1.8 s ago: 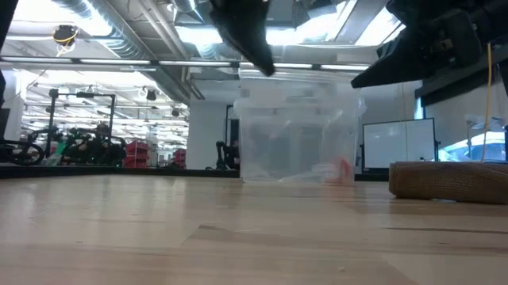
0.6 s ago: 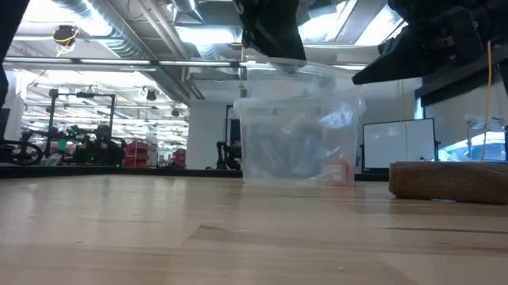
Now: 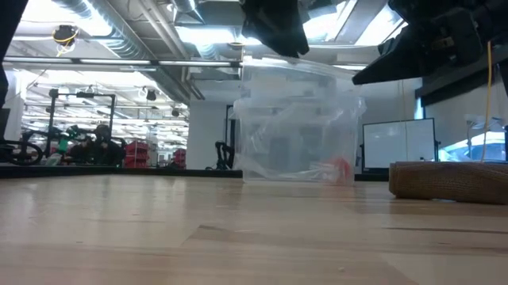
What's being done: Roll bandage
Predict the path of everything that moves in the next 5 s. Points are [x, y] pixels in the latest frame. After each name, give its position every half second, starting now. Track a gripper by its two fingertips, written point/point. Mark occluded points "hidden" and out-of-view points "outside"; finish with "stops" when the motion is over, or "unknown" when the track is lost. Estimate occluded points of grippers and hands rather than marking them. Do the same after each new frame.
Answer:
clear zip bag: [299, 121] [299, 122] [302, 127] [308, 127] [309, 127] [306, 129] [306, 131] [306, 134] [316, 136] [328, 138] [329, 138]
robot's left gripper: [297, 60]/[305, 53] [294, 68]/[301, 63] [296, 88]/[301, 86] [302, 91]/[302, 91] [309, 87]/[309, 87] [311, 85]/[311, 85] [305, 79]/[305, 79] [340, 86]/[340, 86] [340, 100]/[340, 100] [335, 103]/[335, 103] [335, 104]/[335, 104]
robot's right gripper: [353, 82]/[353, 82] [353, 82]/[353, 82] [352, 80]/[352, 80] [360, 73]/[357, 72] [335, 50]/[324, 42] [326, 96]/[317, 85] [346, 135]/[332, 128] [346, 157]/[334, 151] [355, 142]/[341, 138] [382, 111]/[362, 113] [450, 106]/[417, 107]

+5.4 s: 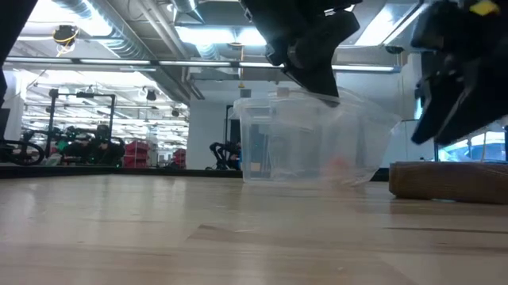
clear zip bag: [329, 138] [329, 138] [329, 138] [329, 138] [343, 128] [377, 68] [394, 27] [385, 13] [372, 11] [363, 12] [374, 10]
brown bandage roll: [452, 182] [452, 182] [453, 182] [455, 181] [475, 78] hidden hidden hidden hidden hidden hidden
robot's left gripper: [335, 104]/[335, 104] [335, 104]/[335, 104] [335, 104]/[335, 104] [335, 104]/[335, 104] [342, 86]/[342, 86] [371, 20]/[371, 20] outside outside outside outside outside
robot's right gripper: [436, 142]/[414, 141] [424, 169]/[405, 166] [420, 171]/[404, 164] [413, 187]/[402, 178] [440, 77]/[433, 80] outside outside outside outside outside outside

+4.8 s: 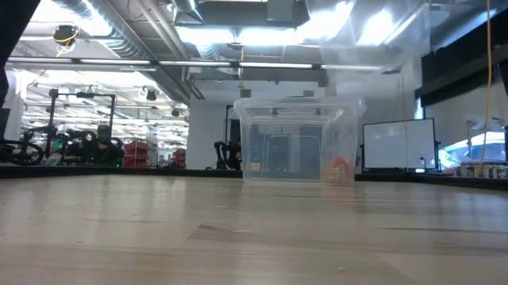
clear zip bag: [369, 14] [381, 3] [377, 2] [337, 1] [320, 0] [321, 1] [332, 4] [346, 8] [358, 13] [369, 17] [361, 26]

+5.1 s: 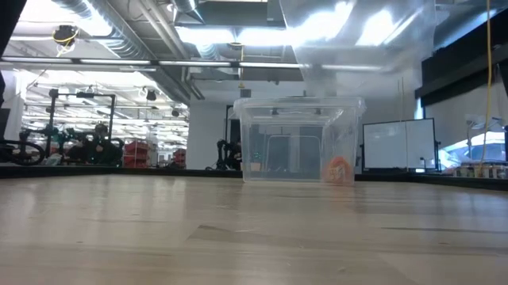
clear zip bag: [359, 28] [317, 0] [343, 25] [368, 50] [393, 75] [433, 148] [437, 143] [425, 129] [413, 118] [414, 114] [416, 112]
brown bandage roll: hidden hidden hidden hidden [418, 49] [443, 130] [445, 91] [425, 59] [411, 36] [437, 19] [431, 16]
robot's left gripper: outside outside outside outside [361, 26]/[361, 26] [354, 116]/[362, 116] [274, 120]/[270, 135] [238, 139]/[235, 162] [277, 154]/[282, 161] [283, 96]/[287, 94] [311, 97]/[315, 98]
robot's right gripper: outside outside outside [358, 19]/[354, 19] [376, 33]/[366, 37] [406, 148]/[393, 147] [399, 80]/[386, 84] [347, 35]/[340, 39] outside outside outside

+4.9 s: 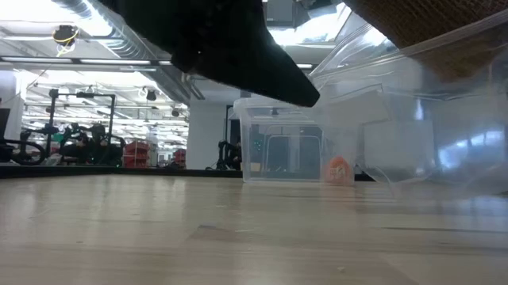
clear zip bag: [417, 113] [413, 107] [371, 97] [356, 108] [382, 110] [388, 104] [384, 108] [377, 110] [361, 115] [362, 116] [365, 119]
brown bandage roll: [437, 14] [409, 24] [410, 60] [386, 108] [408, 127] [415, 128] [400, 162] [392, 162] [363, 169] stops
robot's left gripper: [309, 100]/[314, 101] [318, 75]/[319, 74] outside outside outside outside outside outside outside outside outside
robot's right gripper: outside outside [381, 24]/[367, 27] [373, 34]/[339, 71] outside outside/[348, 21] [360, 8]/[357, 13] [357, 7]/[357, 8] outside outside outside

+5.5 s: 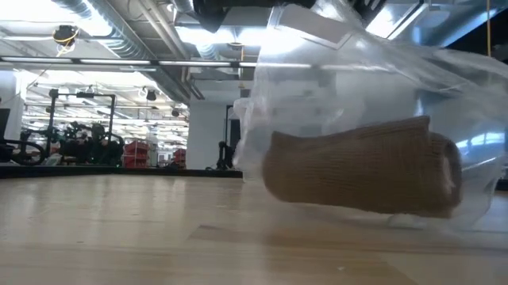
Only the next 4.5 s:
clear zip bag: [369, 123] [364, 123] [367, 123] [405, 123] [420, 124] [418, 127] [417, 128] [408, 129] [394, 131] [400, 120]
brown bandage roll: [362, 169] [350, 169] [356, 169] [416, 177] [439, 181] [438, 181] [437, 181] [412, 179] [371, 175] [399, 170]
robot's left gripper: outside [314, 2]/[314, 2] [313, 3]/[313, 3] outside outside [357, 8]/outside [367, 19]/outside [370, 15]/[371, 12] [337, 30]/[337, 30] [312, 24]/[312, 24]
robot's right gripper: outside outside/[318, 17] [321, 4]/[319, 10] [358, 17]/[354, 24] [404, 18]/[397, 27] [398, 20]/[391, 29] [396, 23]/[390, 31] [393, 25]/[387, 33] [375, 30]/[372, 38] [506, 6]/[495, 21]

